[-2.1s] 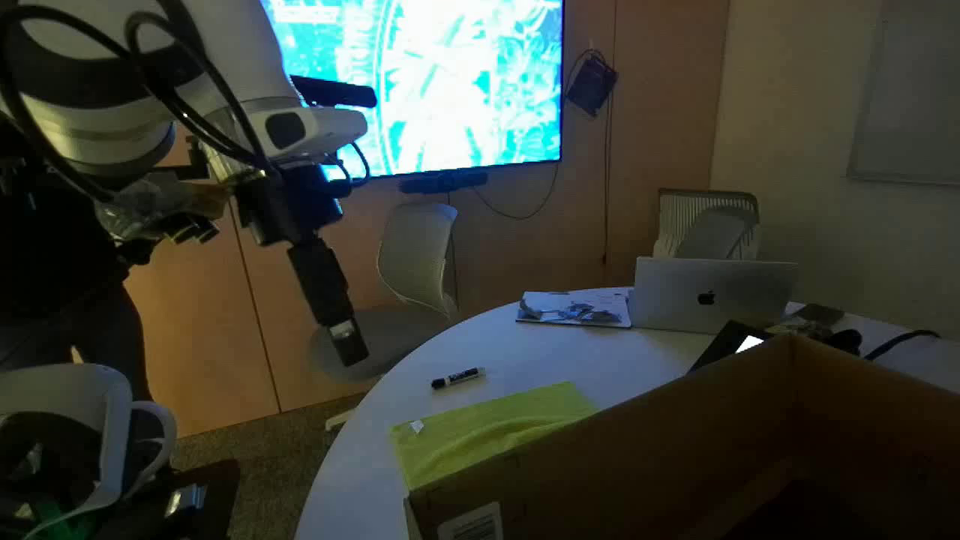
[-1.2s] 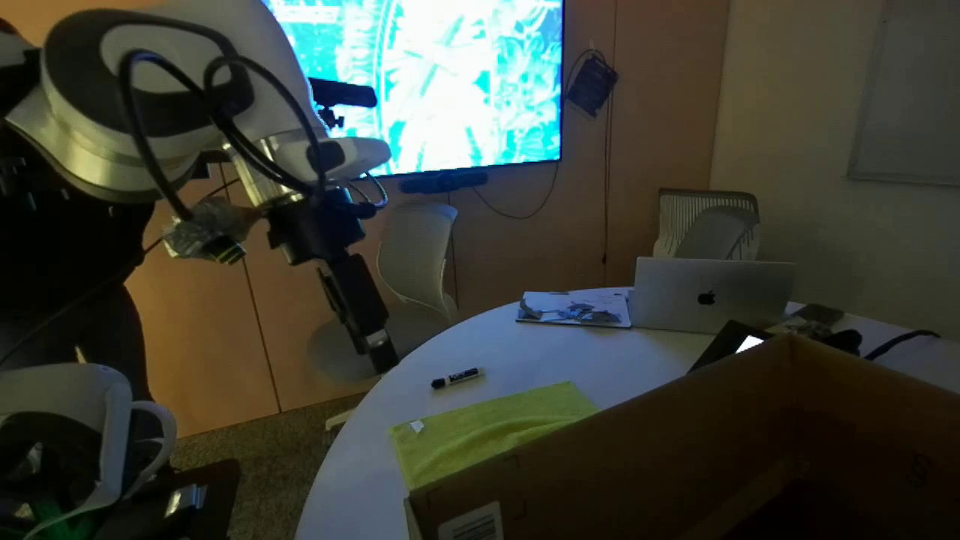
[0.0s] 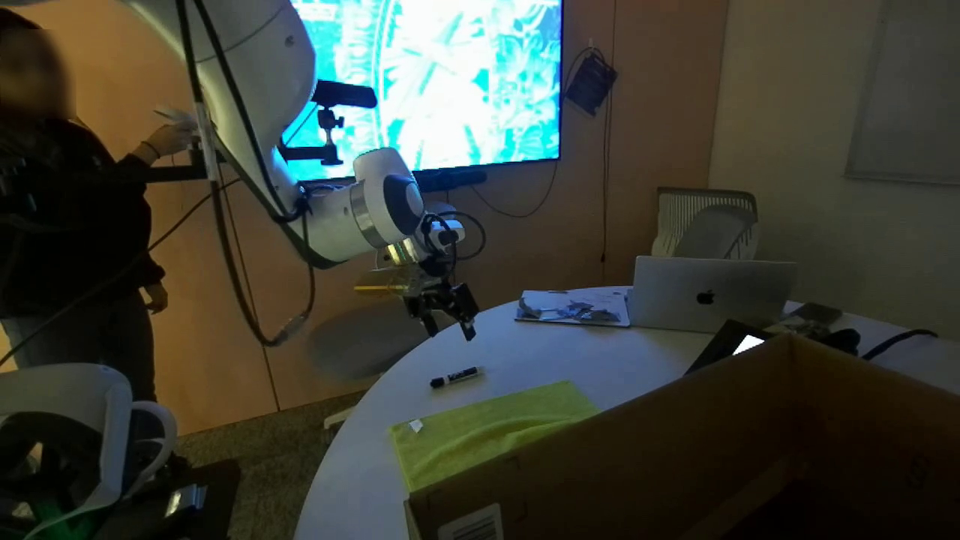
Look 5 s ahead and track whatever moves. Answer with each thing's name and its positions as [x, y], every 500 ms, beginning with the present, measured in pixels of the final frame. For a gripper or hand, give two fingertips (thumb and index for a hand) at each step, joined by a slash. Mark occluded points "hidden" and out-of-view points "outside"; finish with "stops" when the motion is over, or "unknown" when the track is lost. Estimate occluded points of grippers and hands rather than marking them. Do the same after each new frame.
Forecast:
gripper: [471, 335]/[437, 333] [452, 324]/[420, 321] [458, 339]/[429, 336] [465, 367]/[438, 361] [471, 376]/[445, 367] [477, 381]/[452, 367] [476, 385]/[452, 368] [475, 383]/[456, 370] [469, 380]/[464, 376] stops

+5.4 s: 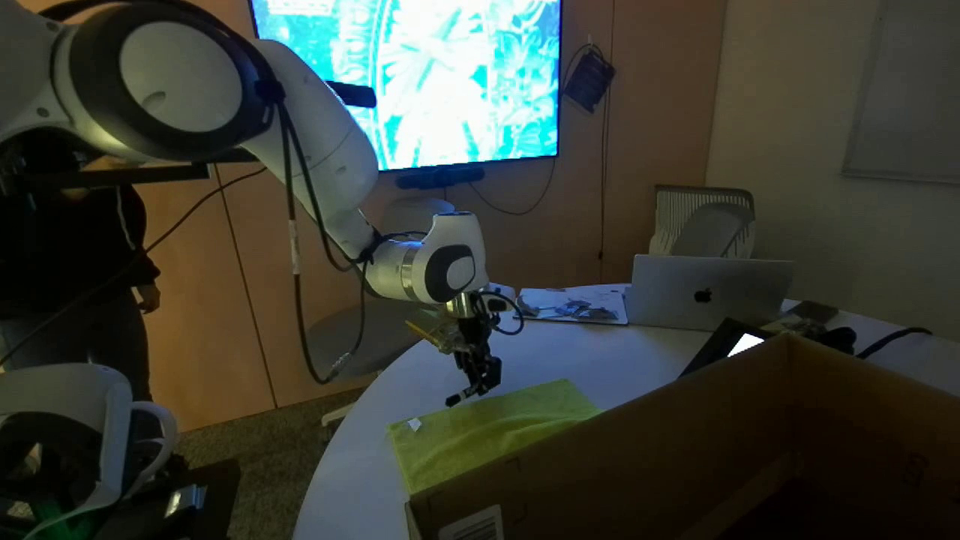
black and white marker: [471, 391] [491, 421] [509, 441] [515, 446] stops
human hand on the left: outside [132, 158]/[147, 168] [129, 159]/[144, 170] [123, 160]/[138, 171] [99, 155]/[115, 165] [61, 144]/[78, 153] [23, 150]/[41, 159] outside outside outside outside
gripper: [484, 394]/[479, 390] [504, 426]/[499, 422] [532, 446]/[527, 442] [533, 454]/[527, 449] [541, 456]/[520, 439] [533, 447]/[511, 426] [511, 464]/[496, 438] [488, 523]/[486, 484] outside/[485, 513] outside/[478, 518] outside/[477, 537]

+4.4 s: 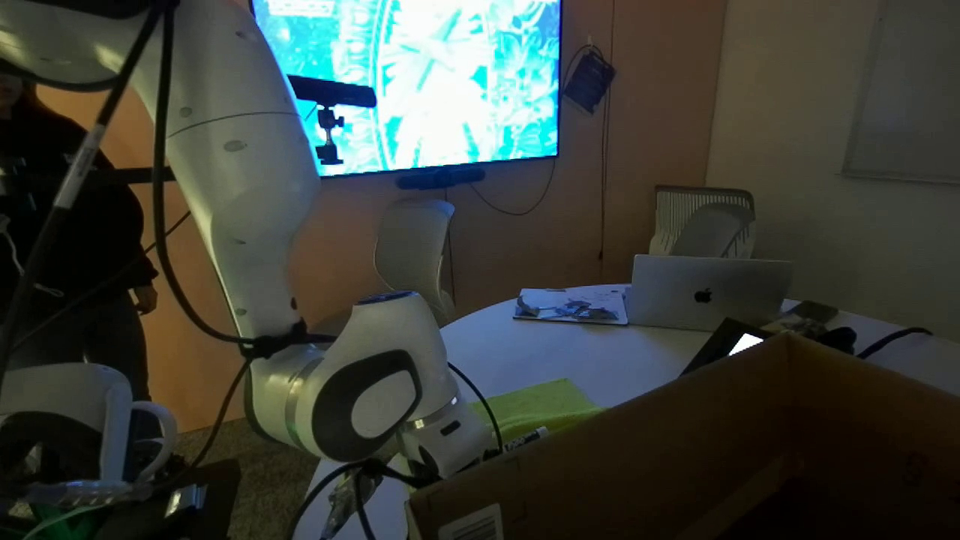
yellow cloth: [504, 451] [504, 451] [500, 454] [497, 455] [495, 453] [491, 446] [484, 434] [474, 427] stops
human hand on the left: outside outside outside [7, 165]/[24, 175] [15, 159]/[33, 170] [74, 170]/[92, 178] [108, 180]/[130, 188] [116, 179]/[138, 187] [96, 152]/[119, 157] [95, 150]/[117, 156] [119, 173]/[139, 183]
gripper: outside/[479, 518] outside/[477, 530] outside outside/[469, 536] [462, 508]/[461, 502] [462, 455]/[460, 450] [431, 408]/[429, 405] [414, 416]/[411, 413] [425, 415]/[410, 402] [456, 387]/[424, 365] [504, 409]/[474, 382]

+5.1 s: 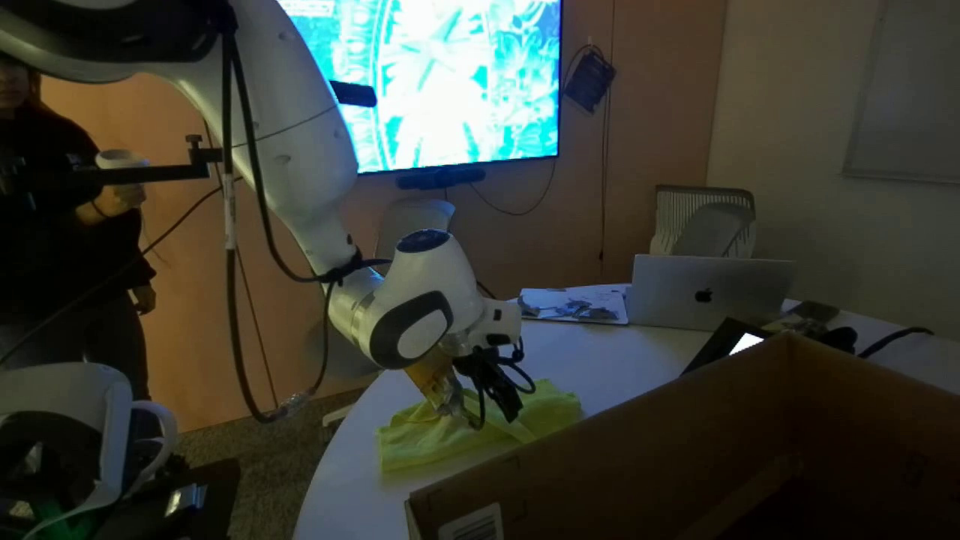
yellow cloth: [478, 424] [478, 424] [480, 427] [482, 429] [483, 430] [482, 428] [476, 419] [468, 403] [453, 400] stops
human hand on the left: [123, 177]/[142, 187] [123, 180]/[142, 190] [121, 181]/[141, 191] [120, 181]/[139, 192] [118, 178]/[137, 189] [116, 160]/[134, 167] [126, 154]/[145, 160] [146, 161]/[167, 166] [152, 175]/[172, 181] [134, 174]/[155, 179] [89, 153]/[110, 156]
gripper: [511, 416]/[481, 387] [529, 445]/[509, 411] [524, 457]/[510, 421] [524, 449]/[515, 427] [525, 445]/[521, 434] [522, 432]/[519, 424] [513, 408]/[509, 402] [501, 381]/[497, 376] [471, 381]/[466, 377] [475, 384]/[464, 377] [467, 368]/[441, 355]

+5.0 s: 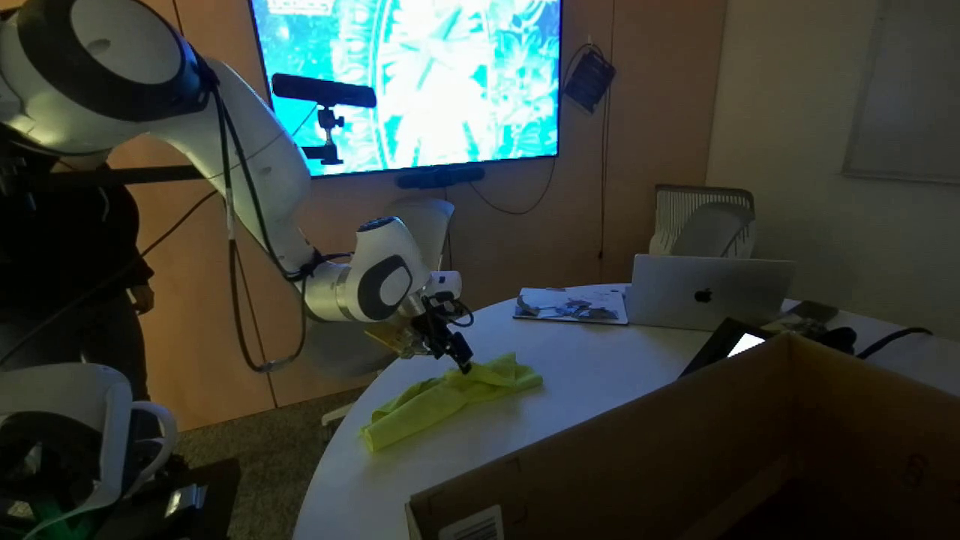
human hand on the left: [89, 153]/[110, 156] [55, 154]/[76, 162] [33, 170]/[53, 179] [32, 170]/[51, 181] [14, 158]/[33, 166] [20, 162]/[39, 171] [50, 177]/[69, 186] [69, 185]/[89, 194] [71, 186]/[91, 195] [72, 186]/[91, 195] [69, 178]/[89, 187]
gripper: [467, 368]/[441, 355] [434, 369]/[398, 361] [419, 424]/[372, 427] [412, 432]/[362, 449] [417, 423]/[371, 449] [410, 405]/[367, 436] [392, 404]/[350, 436] [385, 416]/[341, 446] [390, 420]/[347, 449] [391, 424]/[365, 441] [386, 429]/[383, 431]

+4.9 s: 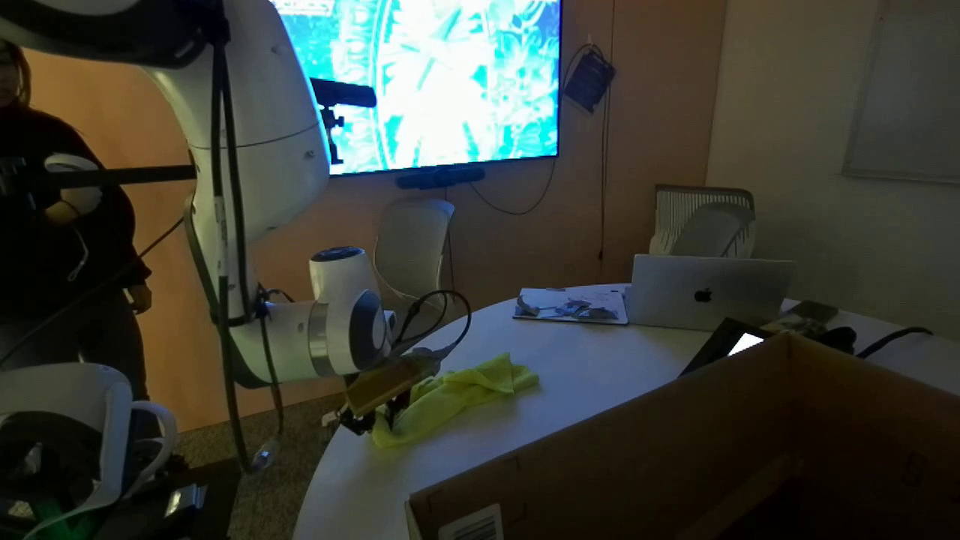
yellow cloth: [451, 397] [453, 397] [457, 394] [467, 387] [475, 379] [480, 379] [485, 378] [487, 380] [484, 384] [477, 388] [475, 387]
human hand on the left: [72, 186]/[91, 195] [62, 157]/[83, 166] [66, 136]/[86, 144] [104, 138]/[124, 143] [134, 153]/[153, 156] [139, 169]/[159, 173] [145, 186]/[164, 190] [142, 196]/[164, 199] [120, 190]/[142, 194] [95, 159]/[120, 163] [101, 138]/[125, 141]
gripper: [387, 429]/[381, 433] [388, 428]/[383, 431] [397, 410]/[393, 412] [415, 379]/[412, 381] [451, 351]/[447, 353] [460, 369]/[456, 371] [466, 372]/[462, 373] [473, 390]/[455, 393] [483, 397]/[443, 401] [471, 403]/[429, 405] [473, 388]/[430, 391]

